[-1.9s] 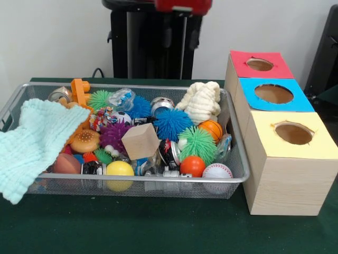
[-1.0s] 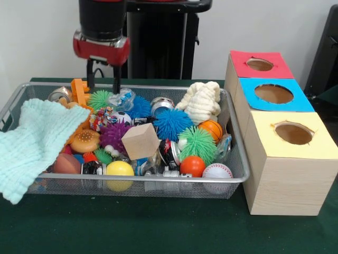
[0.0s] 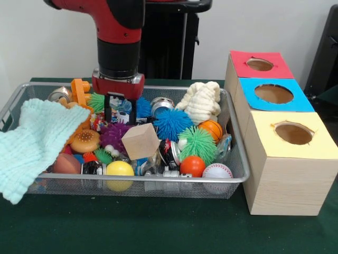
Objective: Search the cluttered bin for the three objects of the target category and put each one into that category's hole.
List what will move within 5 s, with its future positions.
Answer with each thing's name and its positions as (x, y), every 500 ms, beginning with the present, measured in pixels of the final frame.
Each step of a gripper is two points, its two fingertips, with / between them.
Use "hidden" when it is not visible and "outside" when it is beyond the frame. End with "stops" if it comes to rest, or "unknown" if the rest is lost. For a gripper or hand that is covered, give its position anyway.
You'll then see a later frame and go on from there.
gripper: (126, 124)/(108, 122) (128, 129)/(110, 126) (126, 124)/(108, 120) (113, 119)/(94, 114) (107, 118)/(88, 112) (102, 123)/(84, 118) (103, 127)/(85, 123) (101, 127)/(83, 122) (85, 118)/(85, 118) (83, 115)/(83, 115) (91, 118)/(71, 112)

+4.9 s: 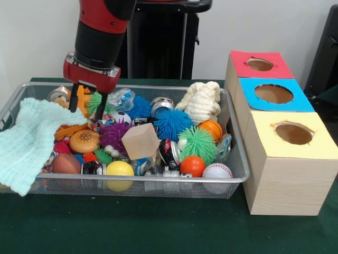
multicolored crumpled fabric: (100, 122) (100, 123) (101, 122) (102, 123) (102, 124) (104, 122) (109, 110) (118, 100) (136, 99) (141, 101) (142, 100)
mint green cloth: (32, 141) (32, 141) (33, 140) (34, 140) (36, 139) (39, 139) (41, 137) (43, 136) (46, 136) stops
gripper: (91, 118)/(72, 112) (88, 120)/(69, 114) (97, 124)/(80, 119) (100, 126)/(83, 122) (103, 130)/(86, 126) (97, 129)/(97, 129) (100, 116)/(100, 116) (109, 106)/(109, 106) (127, 102)/(120, 101) (145, 100)/(128, 98) (152, 95)/(135, 94)

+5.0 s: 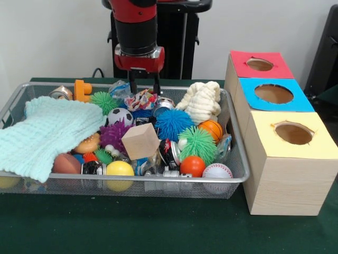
multicolored crumpled fabric: (142, 100) (142, 104) (142, 109) (142, 109) (145, 97) (149, 84) (178, 71) (227, 73) (265, 81) (276, 94) (276, 96)
gripper: (152, 95)/(135, 94) (152, 98)/(135, 96) (143, 110)/(135, 109) (140, 108)/(140, 108) (137, 98)/(137, 98) (147, 78)/(147, 78) (171, 67)/(171, 67) (225, 67)/(225, 67) (266, 75)/(266, 75) (270, 96)/(270, 96) (266, 95)/(266, 95)

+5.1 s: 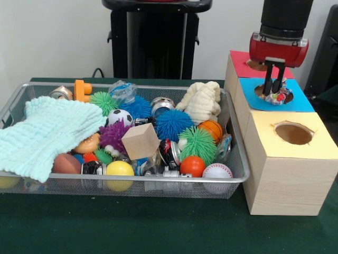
multicolored crumpled fabric: (276, 96) (272, 88) (271, 88) (270, 96) (271, 108) (279, 116) (292, 126) (299, 131) (298, 129) hidden hidden
gripper: (266, 95)/(266, 95) (265, 82)/(265, 82) (268, 80)/(268, 80) (271, 83)/(271, 83) (264, 101)/(264, 101) (272, 109)/(272, 109) (291, 119)/(291, 119) (307, 136)/(284, 132) (313, 139)/(288, 134) (312, 122)/(289, 116) (316, 111)/(292, 105)

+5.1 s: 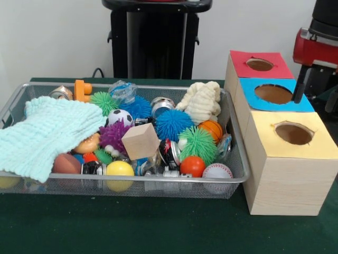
gripper: (320, 109)/(295, 102) (321, 89)/(295, 83) (270, 63)/(246, 56) (182, 62)/(164, 55) (128, 81)/(114, 72) (111, 95)/(97, 87) (109, 102)/(95, 96) (102, 104)/(88, 98) (89, 107)/(75, 101) (77, 121)/(62, 115) (73, 137)/(58, 131)

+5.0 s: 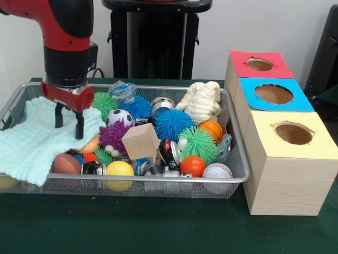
mint green cloth: (45, 138) (41, 145) (43, 143) (52, 130) (66, 114) (105, 105) (147, 92) (170, 107) stops
gripper: (73, 137)/(58, 131) (64, 148)/(57, 145) (66, 143)/(59, 140) (73, 106)/(66, 103) (84, 76)/(78, 74) (127, 64)/(120, 63) (170, 53)/(163, 52) (194, 53)/(176, 52) (193, 59)/(175, 57) (158, 86)/(138, 83) (116, 104)/(98, 100)

